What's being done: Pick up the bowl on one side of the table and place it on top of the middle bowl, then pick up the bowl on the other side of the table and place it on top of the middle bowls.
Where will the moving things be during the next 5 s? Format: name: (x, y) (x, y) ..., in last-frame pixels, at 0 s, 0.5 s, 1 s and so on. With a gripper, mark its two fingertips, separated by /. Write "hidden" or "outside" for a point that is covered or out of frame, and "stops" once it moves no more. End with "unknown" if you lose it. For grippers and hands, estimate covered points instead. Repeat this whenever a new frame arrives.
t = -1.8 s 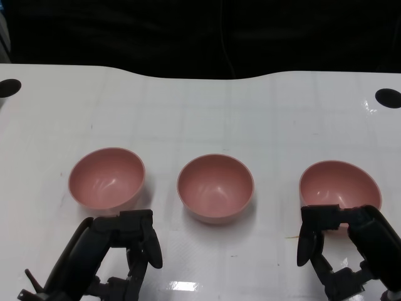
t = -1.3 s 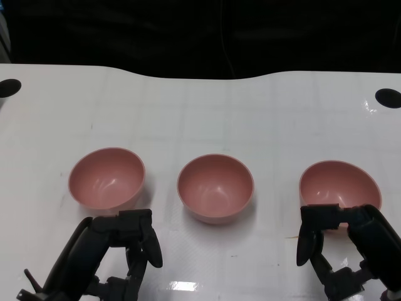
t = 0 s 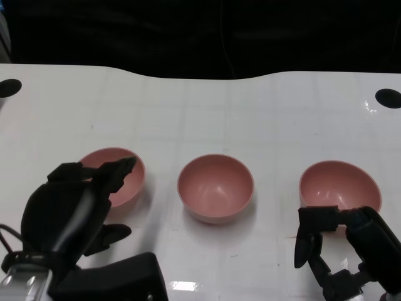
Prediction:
pink bowl: (107, 181) (107, 181) (104, 182) (110, 167) (143, 146) (200, 146) (215, 175) (216, 186) stops
left gripper: (131, 230)/(137, 158) (124, 228)/(127, 177) (120, 225)/(120, 192) (128, 207)/(125, 183) (157, 188)/(152, 164) (201, 190)/(200, 166) (208, 211)/(217, 183) (209, 217)/(231, 159) (201, 223)/(223, 145) (173, 228)/(196, 193) (151, 234)/(175, 245)
right gripper: (310, 253)/(297, 268) (309, 254)/(296, 269) (308, 255)/(295, 270) (307, 256)/(295, 270) (307, 255)/(294, 270) (307, 255)/(294, 270) (307, 256)/(294, 271) (306, 256)/(293, 271) (306, 255)/(293, 270) (306, 248)/(291, 262) (312, 229)/(292, 210)

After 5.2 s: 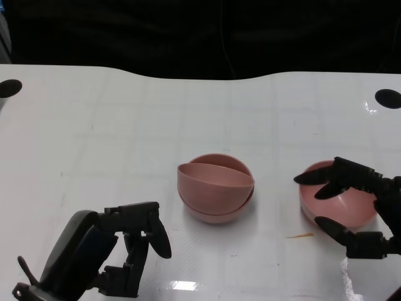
pink bowl: (340, 196) (340, 196) (340, 196) (340, 196) (340, 187) (308, 161) (276, 135) (253, 137) (237, 157) (220, 178) (222, 182)
left gripper: (146, 237)/(169, 258) (148, 241)/(170, 258) (151, 240)/(172, 255) (152, 236)/(173, 251) (152, 237)/(173, 253) stops
right gripper: (315, 218)/(294, 179) (339, 239)/(316, 167) (342, 255)/(315, 186) (333, 241)/(311, 193) (330, 226)/(325, 206) (302, 204)/(299, 183) (275, 181)/(272, 160) (257, 177)/(247, 151) (246, 185)/(224, 150) (234, 193)/(201, 150) (253, 198)/(224, 133)

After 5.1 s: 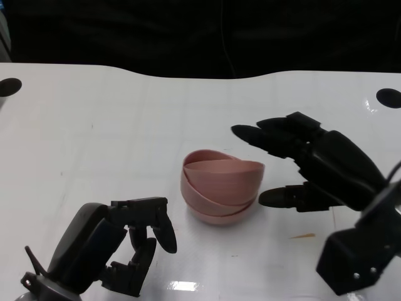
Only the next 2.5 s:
left gripper: (154, 238)/(175, 253) (152, 239)/(173, 254) (148, 241)/(168, 255) (145, 245)/(164, 258) (142, 247)/(160, 259) (140, 247)/(159, 258)
right gripper: (259, 199)/(231, 129) (283, 214)/(265, 151) (296, 227)/(279, 209) (313, 238)/(294, 248) (312, 239)/(296, 255) (311, 240)/(296, 256)

